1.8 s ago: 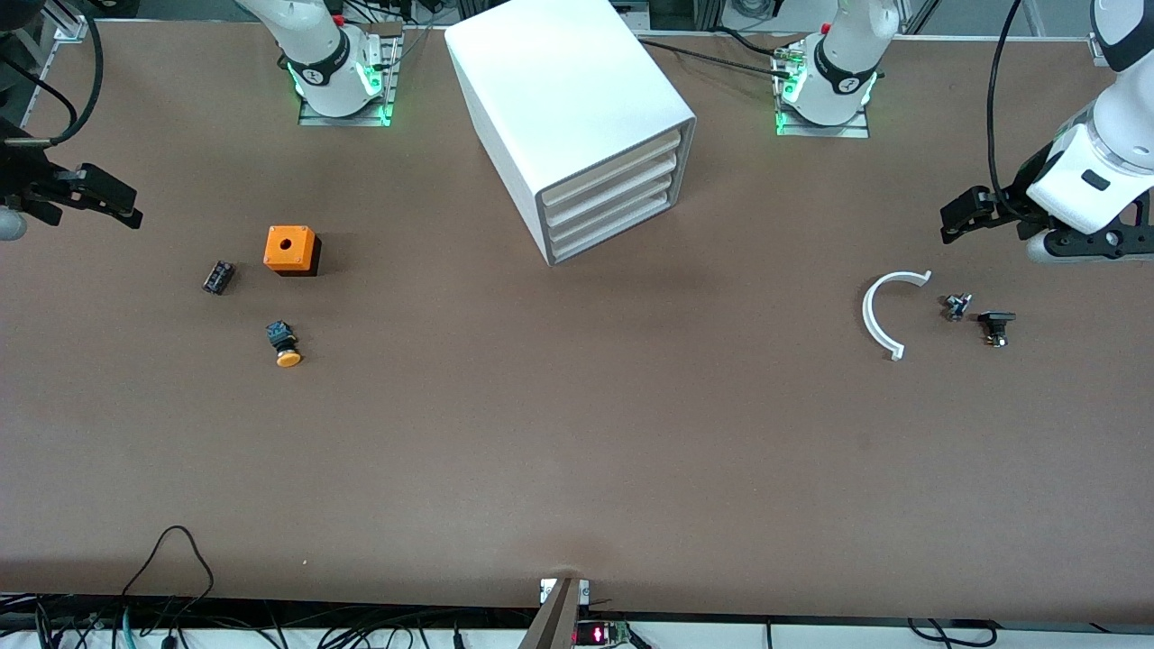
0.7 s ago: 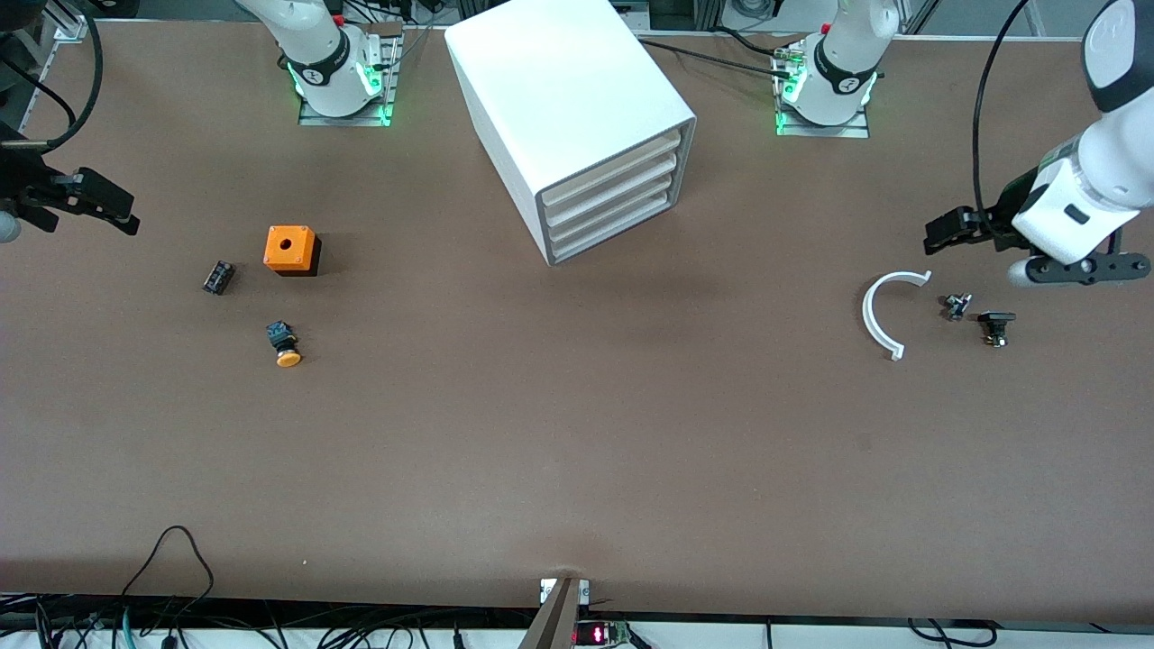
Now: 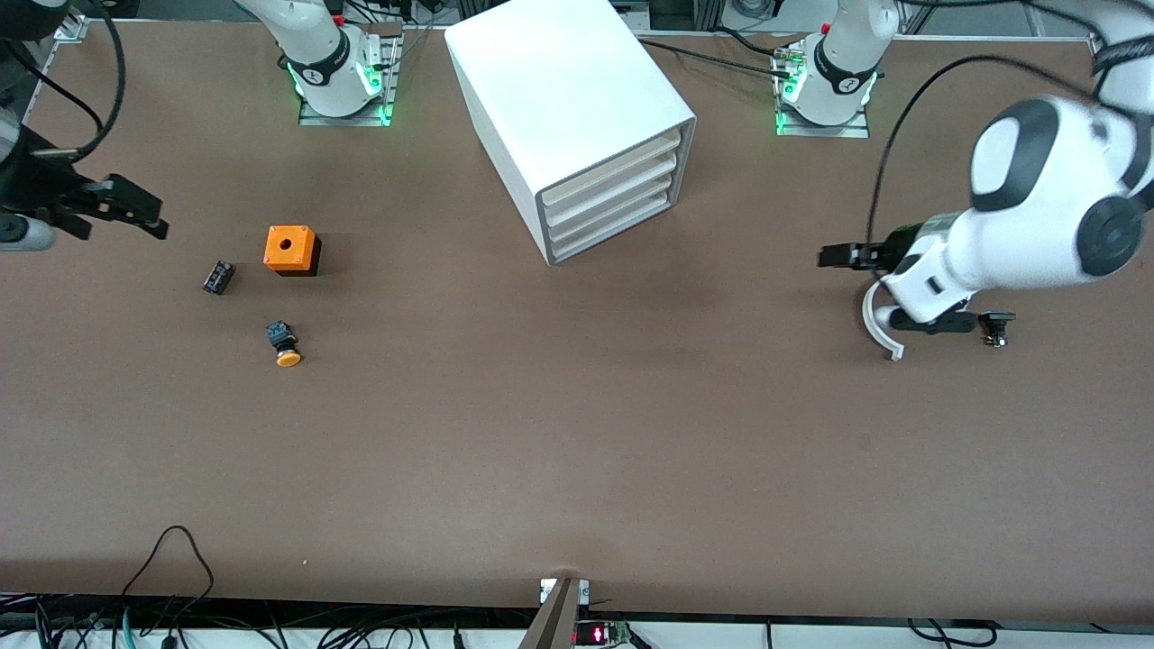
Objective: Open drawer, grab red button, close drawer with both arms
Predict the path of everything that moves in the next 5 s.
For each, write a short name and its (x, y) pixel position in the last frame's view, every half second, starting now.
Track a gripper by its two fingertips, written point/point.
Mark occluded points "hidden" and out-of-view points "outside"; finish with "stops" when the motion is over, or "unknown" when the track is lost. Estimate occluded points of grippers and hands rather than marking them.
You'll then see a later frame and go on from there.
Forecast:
white drawer: (591, 150) (591, 150) (591, 150) (591, 150) (591, 150) (616, 191) (631, 216) stops
robot's left gripper: (822, 260)/(874, 263) (720, 230)/(758, 236) (671, 192)/(696, 203) (637, 167)/(661, 180) (639, 168)/(650, 178) (663, 211)/(669, 216) (685, 247)/(695, 255) (741, 262)/(780, 276) (889, 230)/(950, 243) (952, 232)/(1021, 240) (983, 252)/(1055, 259)
robot's right gripper: (89, 233)/(160, 233) (192, 252)/(258, 243) (269, 259)/(332, 243) (348, 240)/(407, 214) (396, 229)/(452, 198) (453, 215)/(506, 177) (540, 232)/(584, 189) (606, 236)/(627, 185) (615, 246)/(613, 194) (620, 254)/(610, 204) (619, 260)/(609, 211)

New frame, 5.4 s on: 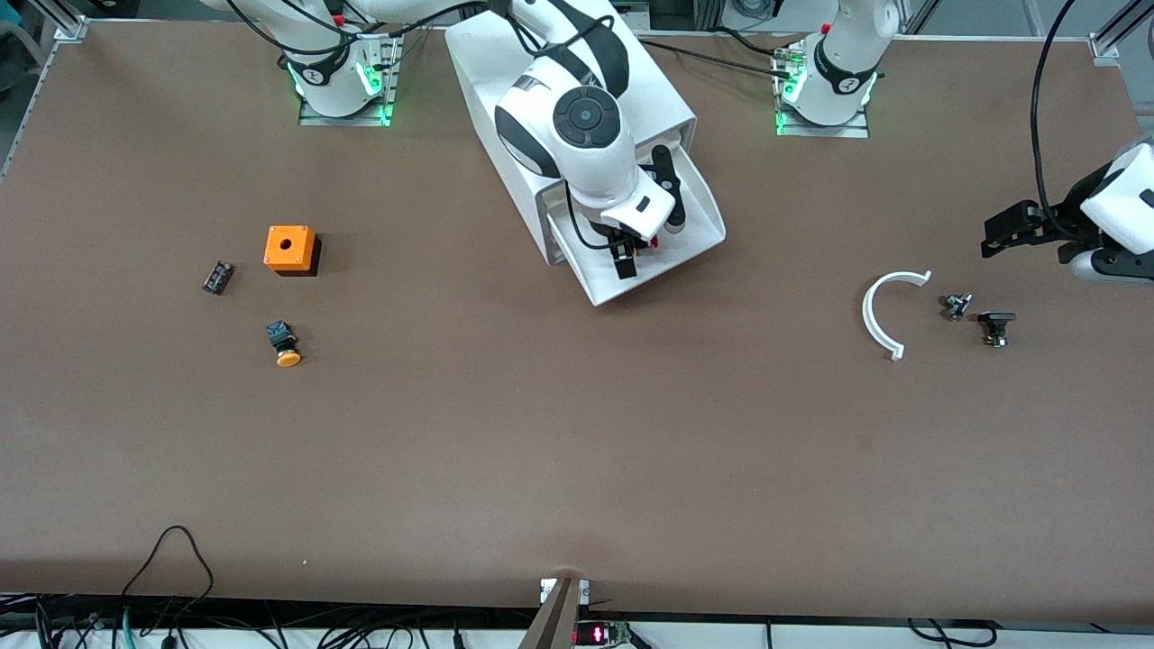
red push button: (633, 242) hidden hidden hidden hidden (641, 246) (574, 291) (463, 334) (385, 337) (355, 343) (346, 341)
robot's left gripper: (985, 251)/(1057, 257) (972, 242)/(1044, 250) (996, 238)/(1068, 243) (992, 239)/(1064, 244) (989, 255)/(1061, 261) (970, 259)/(1040, 267) (943, 259)/(1013, 268) (947, 260)/(1016, 269) (950, 261)/(1019, 268) (858, 323)/(917, 314) (732, 355)/(783, 335)
robot's right gripper: (626, 270)/(616, 222) (628, 274)/(618, 227) (626, 275)/(616, 230) (625, 269)/(618, 239) (628, 261)/(624, 241) (638, 254)/(639, 232) (551, 305)/(564, 284) (435, 331)/(458, 322) (370, 334)/(392, 330) (340, 335)/(360, 330) (312, 337)/(356, 329)

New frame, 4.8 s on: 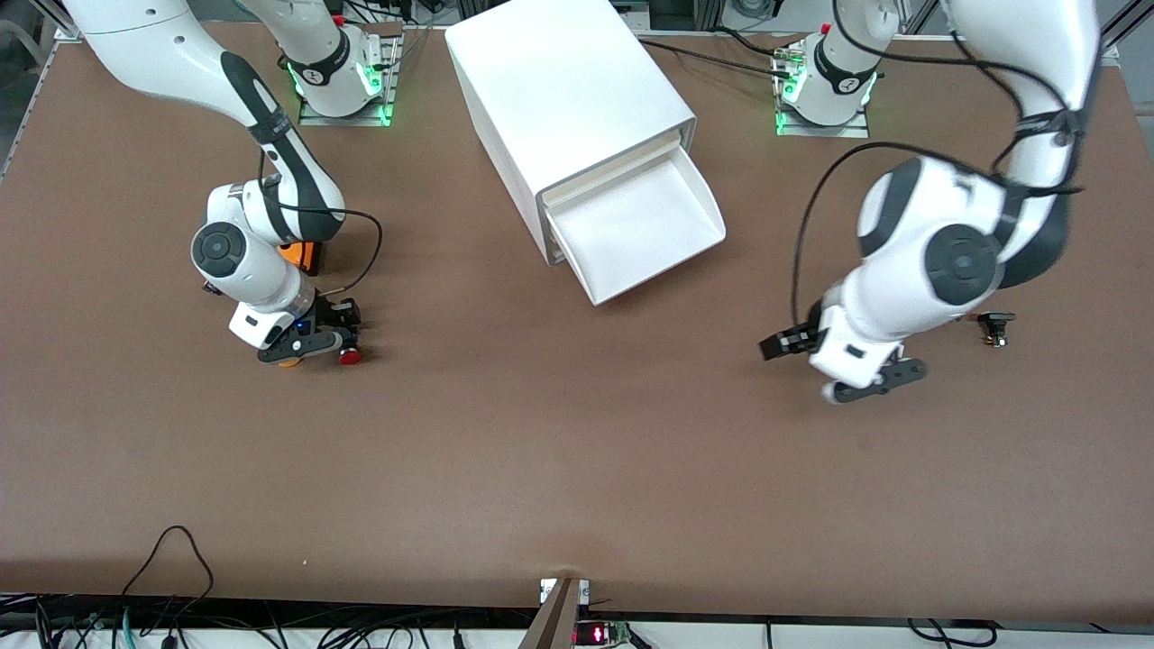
white drawer: (633, 220) (633, 220) (619, 197) (605, 173) (591, 150) stops
robot's left gripper: (772, 351)/(825, 335) (697, 350)/(745, 327) (662, 341)/(706, 317) (596, 291)/(640, 270) (561, 254)/(605, 235) (567, 264)/(611, 244) (657, 351)/(707, 333) stops
robot's right gripper: (319, 337)/(349, 330) (315, 325)/(365, 320) (269, 294)/(329, 293) (173, 295)/(241, 302) (92, 263)/(166, 270) (77, 234)/(153, 241) (70, 232)/(143, 235) (76, 209)/(148, 211) (79, 203)/(150, 204) stops

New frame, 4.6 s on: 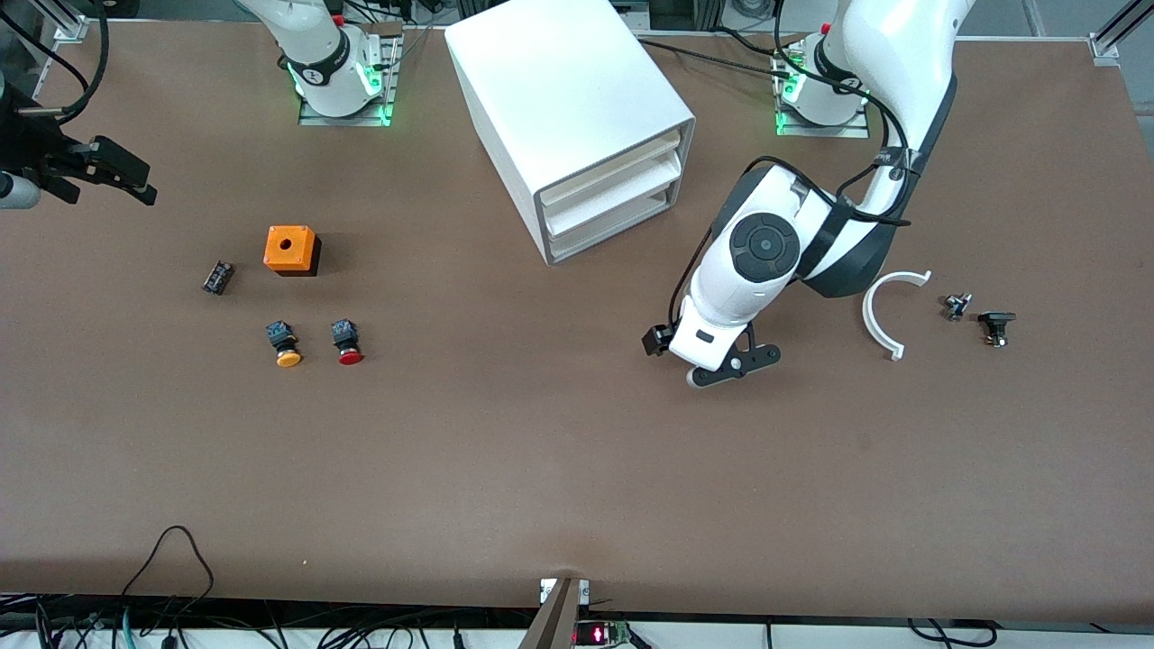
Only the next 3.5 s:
robot's left gripper: (658, 349)/(708, 333) (659, 349)/(709, 333) (664, 352)/(714, 336) (706, 360)/(760, 349) (810, 350)/(869, 342) (888, 272)/(957, 266) (937, 234)/(1007, 228) (962, 233)/(1033, 232)

